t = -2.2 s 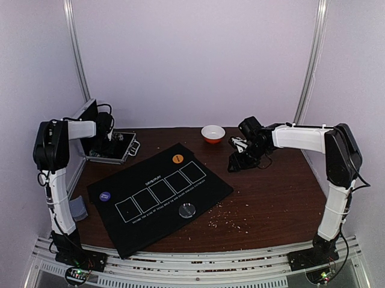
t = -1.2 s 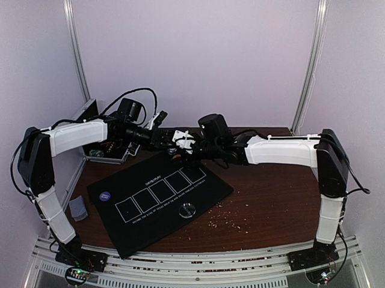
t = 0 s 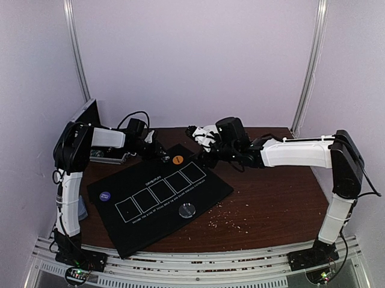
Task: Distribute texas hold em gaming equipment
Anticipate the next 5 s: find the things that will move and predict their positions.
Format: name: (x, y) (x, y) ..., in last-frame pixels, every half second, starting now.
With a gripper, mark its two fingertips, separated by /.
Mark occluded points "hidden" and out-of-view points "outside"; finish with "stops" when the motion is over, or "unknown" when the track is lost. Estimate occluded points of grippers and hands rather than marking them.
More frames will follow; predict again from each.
orange big blind button: (177, 160) (177, 160) (177, 160) (175, 160) (172, 159) (170, 159) stops
stack of poker chips: (164, 157) (164, 158) (164, 157) (163, 155) (166, 150) (169, 145) stops
robot's left gripper: (165, 157)/(169, 155) (164, 158)/(168, 155) (162, 158)/(168, 155) (162, 155)/(166, 153) (151, 153)/(156, 153) (157, 145)/(161, 144) (174, 145)/(177, 144) (175, 144)/(178, 142) stops
robot's right gripper: (190, 158)/(200, 143) (190, 159)/(200, 143) (189, 161)/(199, 146) (189, 163)/(199, 147) (189, 163)/(199, 147) (185, 158)/(195, 140) (169, 153)/(173, 134) (171, 153)/(173, 139) (172, 151)/(174, 140) (171, 150)/(172, 139) (169, 150)/(172, 138)

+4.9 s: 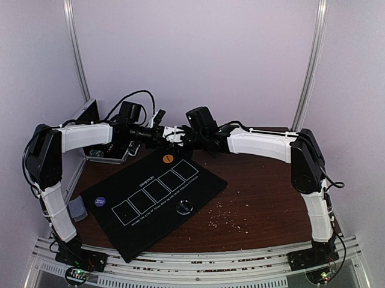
black poker mat: (152, 199) (152, 199) (152, 199) (152, 199) (152, 199) (152, 199) (152, 199) (152, 199) (152, 199) (156, 201) (160, 206)
orange big blind button: (168, 158) (168, 158) (168, 158) (168, 158) (168, 158) (168, 158) (168, 158) (168, 158) (169, 159) (176, 162) (184, 168)
clear dealer button: (184, 207) (184, 207) (184, 207) (184, 207) (184, 207) (184, 207) (184, 207) (184, 207) (184, 208) (186, 214) (188, 223)
stack of poker chips: (171, 145) (170, 146) (170, 146) (174, 147) (174, 148) (174, 147) (173, 148) (175, 154) (179, 155) (182, 154) (188, 149)
robot's left gripper: (175, 143)/(178, 141) (174, 144)/(177, 142) (173, 144)/(176, 142) (176, 147)/(179, 144) (175, 150)/(180, 144) (173, 150)/(178, 143) (171, 149)/(177, 142) (152, 141)/(161, 134) (150, 148)/(159, 147) (164, 154)/(169, 154) (176, 159)/(181, 160)
robot's right gripper: (169, 149)/(172, 138) (169, 150)/(172, 139) (169, 151)/(172, 141) (171, 153)/(174, 144) (173, 155)/(175, 146) (173, 155)/(176, 146) (170, 156)/(173, 147) (172, 163)/(175, 155) (177, 165)/(180, 157) (179, 165)/(183, 157) (187, 159)/(191, 152)

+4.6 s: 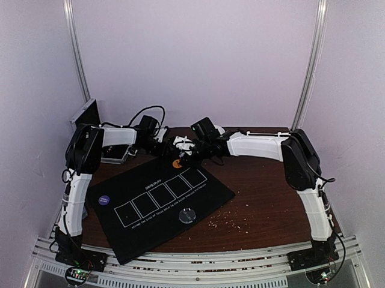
orange big blind button: (177, 163) (186, 170) stops
clear dealer button: (187, 215) (188, 226) stops
stack of poker chips: (183, 154) (189, 147) (186, 151) (187, 154) (187, 155) (187, 155) (189, 158) (192, 162) stops
robot's left gripper: (167, 155)/(172, 156) (177, 159)/(182, 160) (160, 145)/(166, 145) (159, 149)/(167, 149) (159, 149)/(168, 149) (159, 149)/(168, 149) (159, 149)/(168, 149) (158, 149)/(168, 149) (157, 145)/(168, 146) (119, 132)/(133, 132) (115, 132)/(126, 134)
robot's right gripper: (181, 163)/(184, 155) (186, 156)/(190, 149) (183, 158)/(187, 151) (185, 161)/(189, 155) (184, 162)/(189, 156) (185, 162)/(189, 156) (184, 162)/(189, 155) (183, 162)/(189, 154) (178, 160)/(190, 146) (178, 127)/(193, 112) (185, 145)/(198, 129)

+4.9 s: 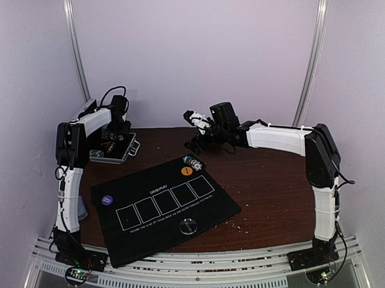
robot's right gripper: (185, 145)/(198, 129) (185, 145)/(199, 129) (185, 146)/(198, 131) (185, 147)/(198, 132) (185, 149)/(198, 134) stops

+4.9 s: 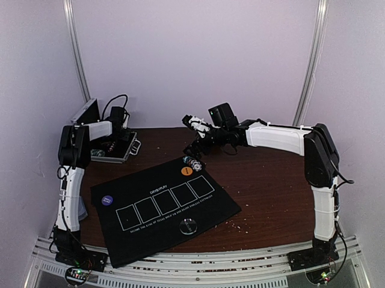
stack of poker chips: hidden hidden (124, 181) (120, 183) (116, 185) (114, 187) (116, 186) (120, 184) (122, 186) (125, 187) (127, 188)
robot's left gripper: (122, 135)/(126, 136) (117, 127)/(121, 125) (125, 180)/(128, 177) (127, 189)/(130, 186) (116, 182)/(119, 179) (114, 186)/(116, 183) (116, 186)/(119, 183) (121, 186)/(123, 183) (123, 186)/(124, 183) (126, 187)/(128, 184) (129, 188)/(131, 186)
robot's right gripper: (185, 151)/(196, 137) (184, 142)/(196, 126) (154, 172)/(162, 151) (146, 194)/(152, 174) (147, 197)/(154, 177) (148, 197)/(154, 177) (147, 197)/(153, 177) (129, 186)/(136, 168) (122, 199)/(129, 185) (126, 197)/(133, 187) (128, 195)/(133, 188)

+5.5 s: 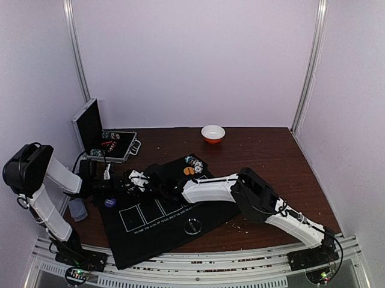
robot's left gripper: (132, 189)/(134, 187) (132, 190)/(134, 187) (131, 189)/(134, 186) (130, 190)/(136, 183) (123, 187)/(134, 178) (114, 187)/(127, 179) (109, 182)/(125, 176) (121, 175)/(141, 179) (128, 186)/(146, 199) (125, 185)/(142, 200) (116, 181)/(133, 191)
robot's right gripper: (130, 196)/(135, 187) (129, 193)/(134, 186) (130, 193)/(134, 186) (131, 194)/(135, 186) (131, 194)/(135, 187) (130, 197)/(135, 186) (129, 201)/(138, 182) (173, 156)/(188, 140) (191, 163)/(207, 150) stops

